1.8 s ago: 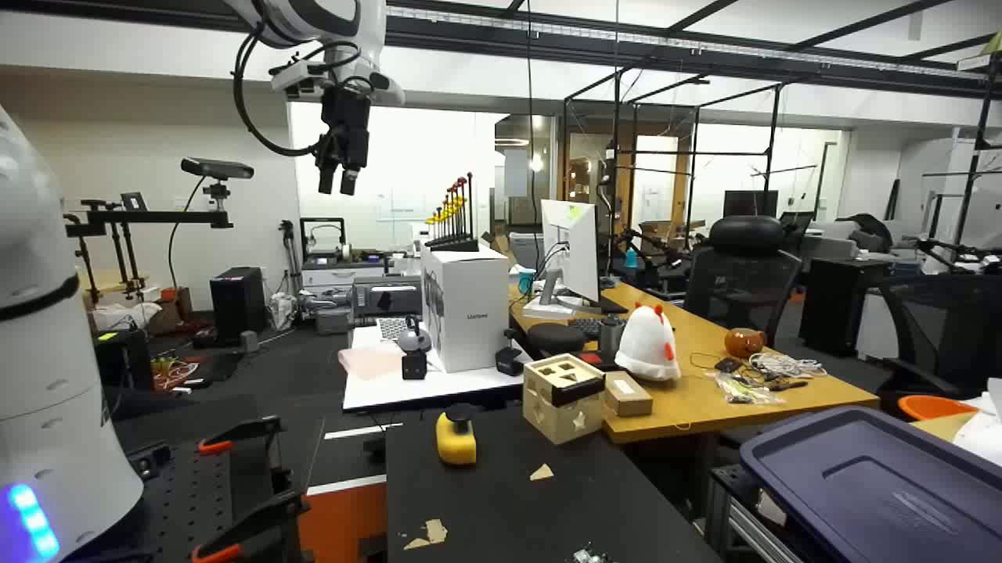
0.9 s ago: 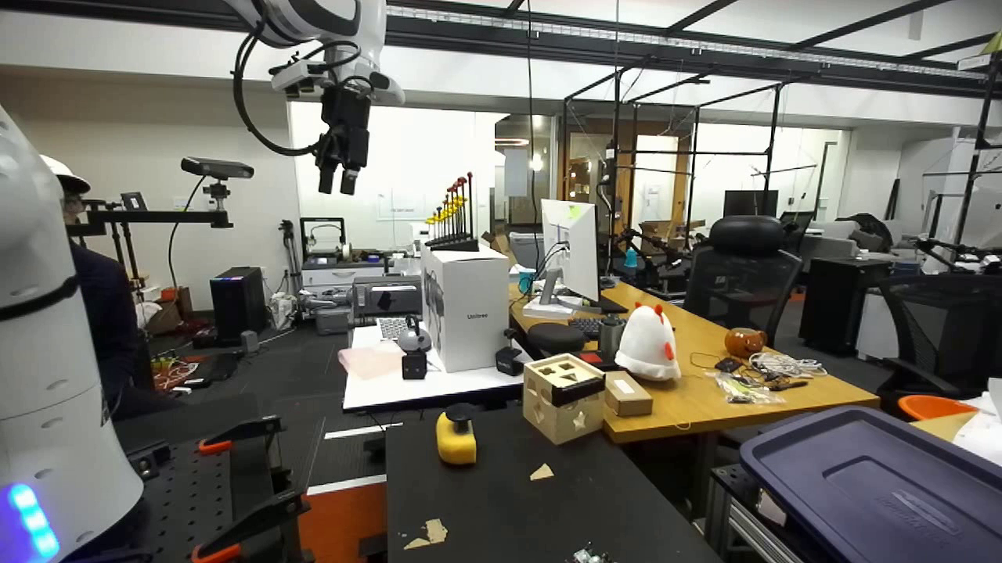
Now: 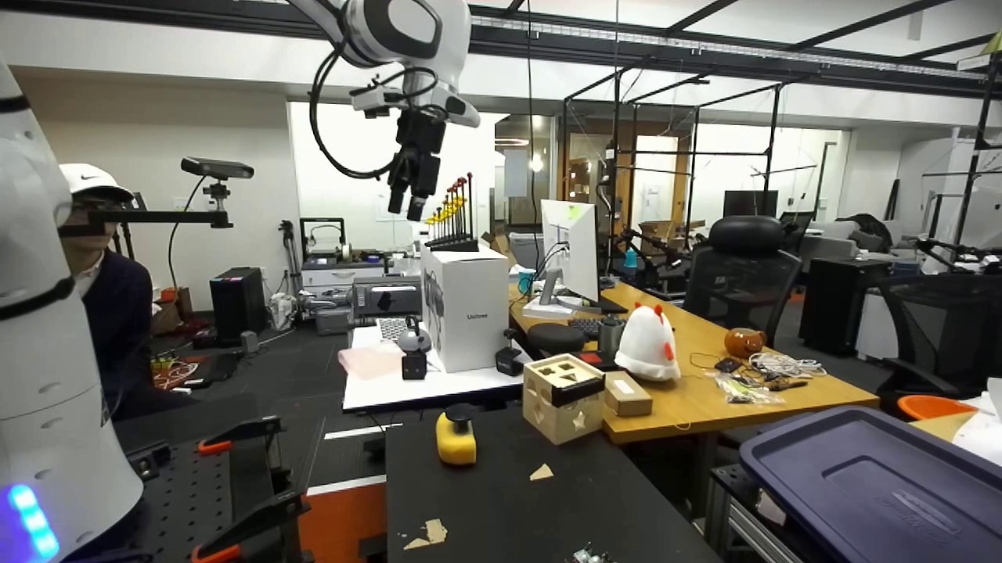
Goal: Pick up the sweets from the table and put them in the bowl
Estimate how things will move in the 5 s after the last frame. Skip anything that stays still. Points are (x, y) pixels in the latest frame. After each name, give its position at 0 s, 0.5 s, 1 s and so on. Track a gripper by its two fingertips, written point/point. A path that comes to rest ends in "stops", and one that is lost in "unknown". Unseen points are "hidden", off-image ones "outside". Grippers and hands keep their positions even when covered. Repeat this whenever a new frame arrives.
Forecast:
gripper: (414, 220)/(395, 213) (466, 265)/(449, 254) (487, 318)/(480, 303) (489, 377)/(497, 356) (480, 413)/(504, 398) (478, 406)/(503, 391) (495, 432)/(523, 418) (503, 486)/(540, 475) (514, 519)/(560, 517) (540, 526)/(593, 530) (538, 536)/(594, 549)

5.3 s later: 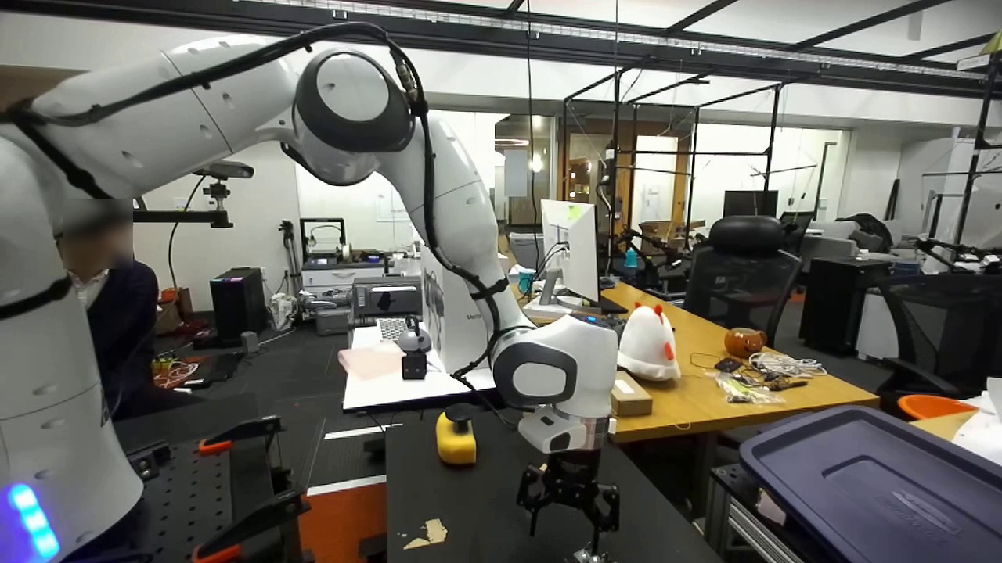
silver-wrapped sweet: (584, 557) (584, 557) (584, 557) (584, 557) (583, 556) (581, 555) (570, 551) (566, 547) (562, 521) (584, 519) (624, 540)
gripper: (538, 533)/(594, 547) (529, 537)/(584, 555) (535, 555)/outside (543, 540)/(597, 560) (544, 536)/(598, 555) (544, 537)/(598, 557) (555, 546)/(582, 556) (562, 548)/(575, 553) (559, 520)/(572, 523) (574, 508)/(589, 512) (622, 543)/(640, 548)

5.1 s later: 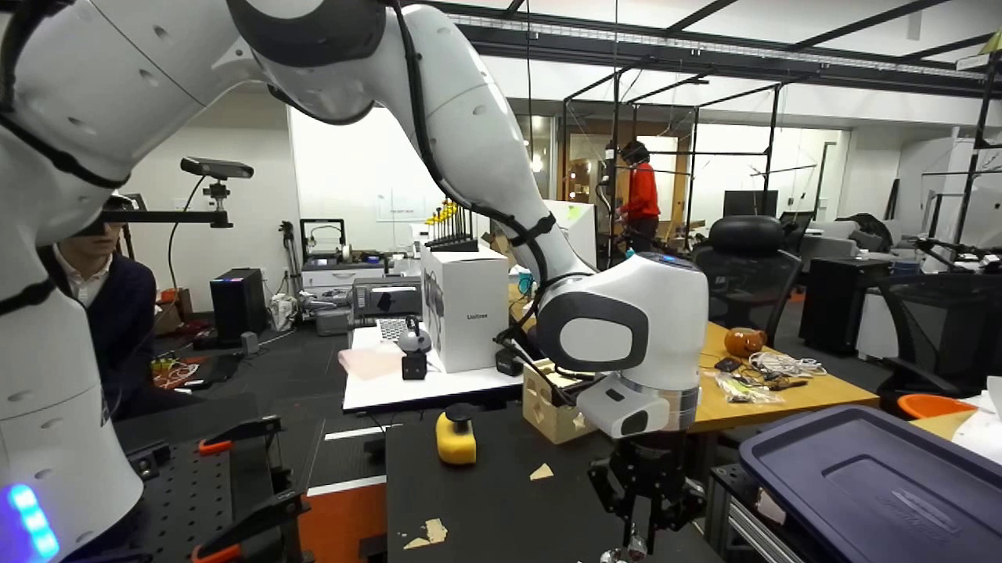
silver-wrapped sweet: (636, 547) (671, 547) hidden hidden hidden hidden hidden hidden hidden hidden hidden
black and silver wrapped sweet: (611, 557) (611, 557) (611, 557) (611, 557) (611, 557) (611, 557) (611, 557) (609, 558) (609, 557) (616, 540) (620, 501)
gripper: (632, 543)/(650, 548) (666, 538)/(688, 543) (620, 525)/(677, 534) (584, 484)/(638, 487) (569, 528)/(624, 537) (574, 535)/(628, 546) (574, 542)/(629, 555) (580, 555)/outside (597, 560)/outside (603, 530)/(610, 530) (603, 493)/(611, 492)

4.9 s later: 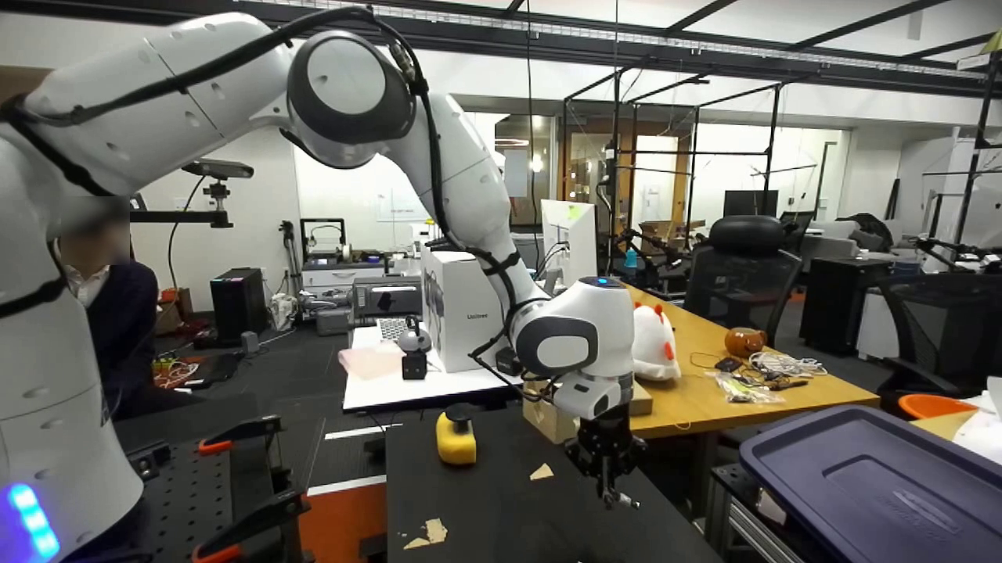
gripper: (604, 494)/(611, 493) (614, 511)/(623, 511) (634, 555)/(644, 556) outside (635, 545)/(678, 552) (580, 499)/(639, 502) (550, 497)/(605, 502) (529, 508)/(584, 520) (513, 526)/(569, 543) (503, 537)/(558, 556) (500, 550)/outside

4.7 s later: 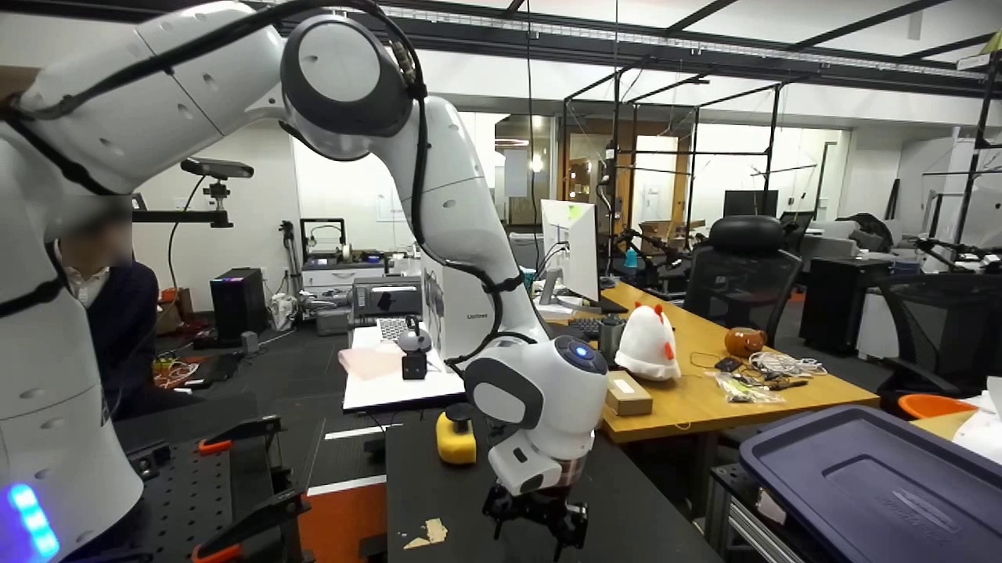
gripper: (501, 538)/(555, 556) (501, 554)/outside (522, 540)/(580, 552) (524, 546)/outside outside outside outside outside outside (593, 561)/(600, 561) (608, 534)/(614, 535)

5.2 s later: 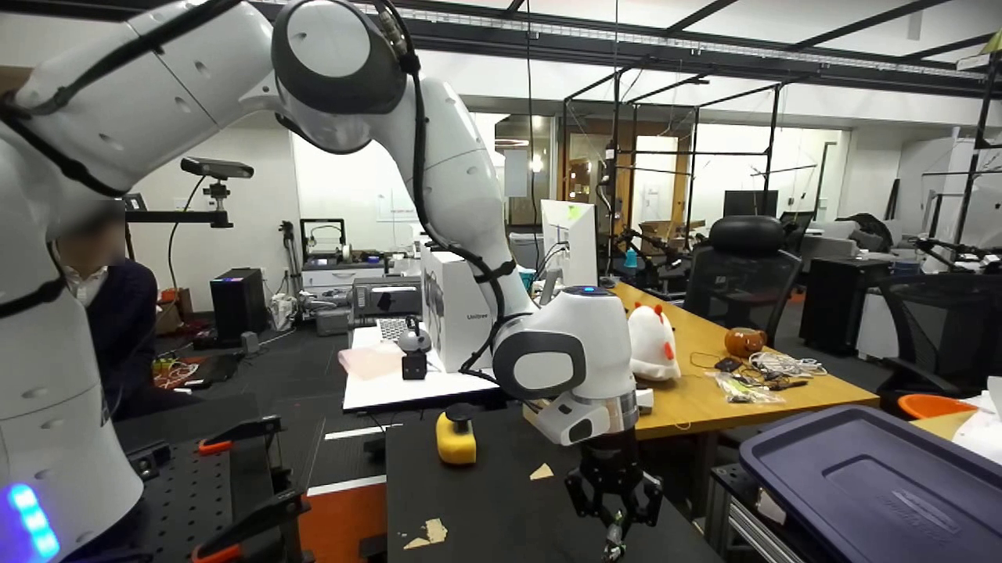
green and silver wrapped sweet: (614, 546) (614, 549) (614, 551) (614, 551) (614, 551) (614, 551) (614, 551) (614, 551) (612, 548) (606, 536) (600, 525)
gripper: (619, 538)/(626, 539) outside outside (610, 513)/(673, 511) (594, 498)/(652, 500) (588, 504)/(644, 512) (580, 515)/(636, 525) (577, 524)/(631, 533) (580, 536)/(635, 545) (590, 548)/(627, 555) (601, 546)/(615, 548)

